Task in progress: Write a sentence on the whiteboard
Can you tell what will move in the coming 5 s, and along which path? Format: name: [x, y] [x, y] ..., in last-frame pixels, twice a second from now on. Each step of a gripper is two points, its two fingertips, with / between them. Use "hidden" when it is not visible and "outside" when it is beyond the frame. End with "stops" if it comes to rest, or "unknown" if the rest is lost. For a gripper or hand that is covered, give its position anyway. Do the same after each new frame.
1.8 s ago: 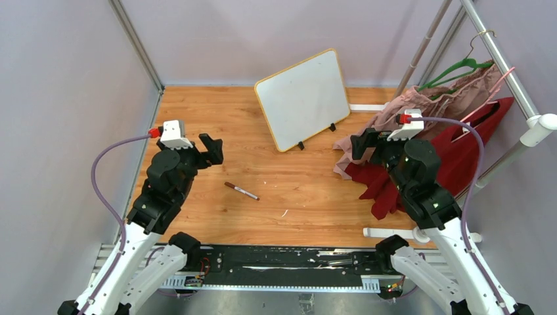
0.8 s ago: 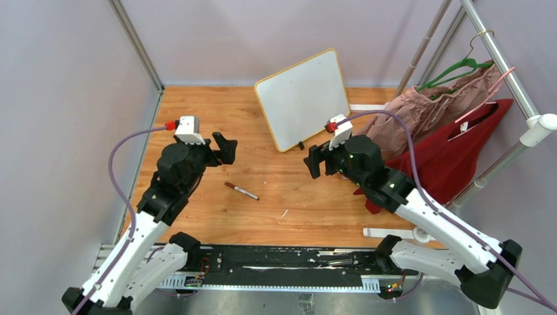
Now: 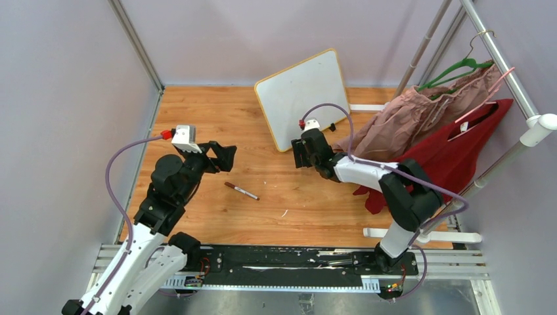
yellow-framed whiteboard: [302, 100] [302, 100] [302, 100] [303, 99] [301, 105] [296, 115] [288, 122] [281, 126] stops
robot's left gripper: [210, 143]/[234, 145] [209, 143]/[234, 145] [209, 143]/[234, 145] [209, 143]/[234, 145] [209, 143]/[234, 145] [210, 143]/[234, 145] [210, 144]/[235, 146] [211, 144]/[235, 146] [211, 144]/[235, 146] [205, 143]/[230, 145] [197, 143]/[223, 143]
robot's right gripper: [297, 157]/[313, 153] [300, 151]/[314, 148] [297, 147]/[306, 145] [297, 145]/[300, 144] [294, 152]/[297, 151] [285, 164]/[288, 163] [274, 171]/[278, 171] [267, 174]/[270, 173] [261, 181]/[273, 177] [257, 191]/[266, 184] [243, 200]/[250, 190]

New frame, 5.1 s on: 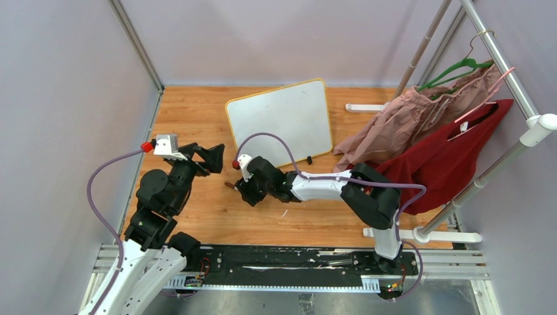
white marker: [245, 192] [245, 192] [245, 192] [245, 192] [245, 192] [245, 192] [245, 192] hidden hidden hidden [282, 207]
robot's right gripper: [243, 199]/[250, 190] [244, 198]/[251, 190] [257, 200]/[260, 196] [283, 207]/[285, 204] [277, 204]/[286, 194] [267, 202]/[278, 190] [249, 204]/[258, 190] [246, 200]/[253, 191] [250, 196]/[250, 195] [283, 209]/[283, 209] [279, 208]/[284, 204]

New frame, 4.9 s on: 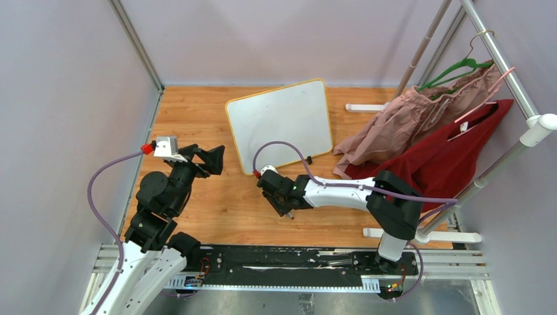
white marker: [282, 207] [284, 208] [286, 206] [286, 193] [284, 181] [277, 179] [272, 175] [271, 175] [270, 177] [267, 178] [267, 181]
dark red marker cap: hidden hidden hidden hidden [277, 164] [270, 162] [265, 157] [265, 157] [264, 158] [260, 159] [256, 159]
robot's left gripper: [197, 144]/[223, 144] [198, 144]/[223, 145] [204, 143]/[229, 145] [237, 148]/[254, 155] [256, 153]/[267, 163] [261, 153]/[268, 161] [266, 154]/[269, 159] [268, 154]/[269, 157] [268, 155]/[269, 157] [262, 156]/[263, 158] [259, 156]/[259, 159]
robot's right gripper: [280, 209]/[285, 204] [279, 210]/[281, 207] [287, 202]/[287, 202] [292, 190]/[293, 190] [284, 181]/[284, 181] [277, 180]/[277, 180] [272, 175]/[272, 175] [271, 175]/[271, 175] [270, 175]/[270, 175] [259, 176]/[268, 165] [259, 175]/[259, 174]

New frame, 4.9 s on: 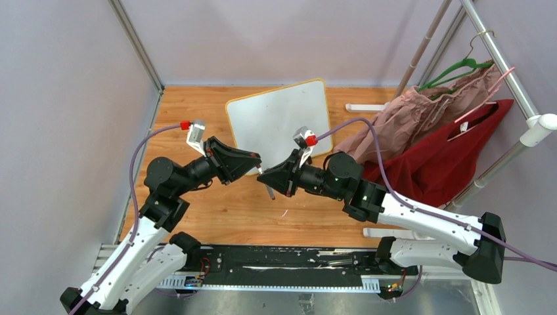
white marker: [265, 181] [274, 184] [302, 189] [318, 191] [316, 192] [315, 192] [315, 192] [315, 192] [305, 191] [287, 189] [277, 188]
dark red marker cap: [257, 160] [251, 151] hidden hidden hidden hidden hidden [222, 187] stops
robot's left gripper: [259, 157]/[260, 159] [252, 146]/[253, 148] [233, 142]/[236, 142] [224, 187]/[228, 186] [220, 193]/[223, 192] [220, 188]/[223, 186] [220, 188]/[224, 185] [216, 190]/[226, 185] [226, 162]/[240, 158] [250, 154]/[257, 166] [261, 163]/[264, 177]
robot's right gripper: [259, 174]/[259, 174] [270, 181]/[270, 181] [300, 180]/[300, 179] [316, 190]/[316, 190] [314, 191]/[314, 190] [313, 190]/[314, 190] [313, 190]/[313, 190] [314, 190]/[314, 190] [302, 186]/[303, 186] [280, 186]/[281, 186] [271, 186]/[271, 186]

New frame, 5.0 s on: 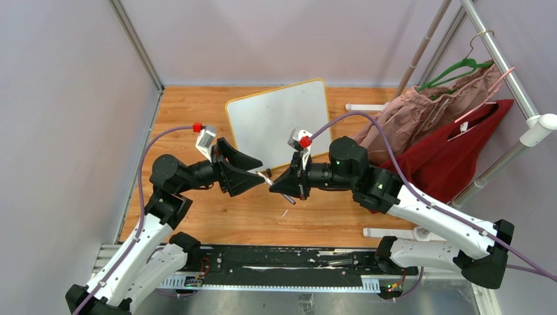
white marker: [277, 188] [275, 188] [272, 186] [268, 173] [259, 145] [257, 139] stops
robot's left gripper: [262, 163]/[264, 177] [265, 172]/[265, 177] [264, 176]/[264, 178] [260, 167]/[260, 169] [240, 136]/[240, 138] [234, 131]/[234, 132] stops
robot's right gripper: [270, 186]/[271, 186] [267, 188]/[267, 187] [267, 187]/[267, 187] [267, 195]/[272, 175] [265, 164]/[272, 144] [250, 148]/[256, 135] [253, 140]/[256, 134] [251, 137]/[254, 132] stops

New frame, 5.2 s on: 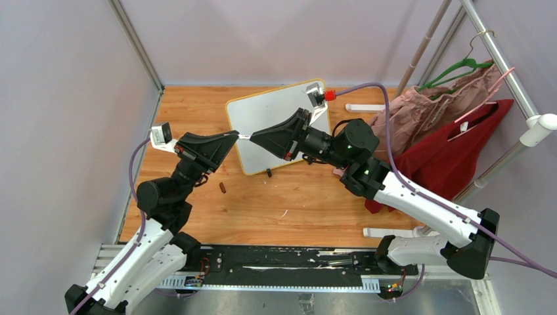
white marker: [257, 138] [267, 141] [301, 143] [300, 141] [283, 137] [266, 132] [262, 136] [261, 137] [260, 137] [263, 136] [270, 136]
robot's left gripper: [238, 131]/[237, 132] [239, 132]/[238, 139] [227, 144]/[239, 150] [252, 142]/[258, 147] [251, 129]/[247, 141] [248, 124]/[245, 132] [247, 122]/[246, 127] [245, 124]/[245, 125] [245, 124]/[245, 124] [245, 124]/[245, 125] [243, 126]/[242, 135]
robot's right gripper: [251, 136]/[252, 135] [264, 136]/[265, 135] [306, 138]/[309, 136] [301, 136]/[303, 135] [273, 127]/[274, 126] [262, 130]/[262, 129] [260, 133]/[260, 131] [258, 134]/[259, 133] [256, 136]/[258, 133] [257, 136]/[257, 134] [271, 134]/[272, 133]

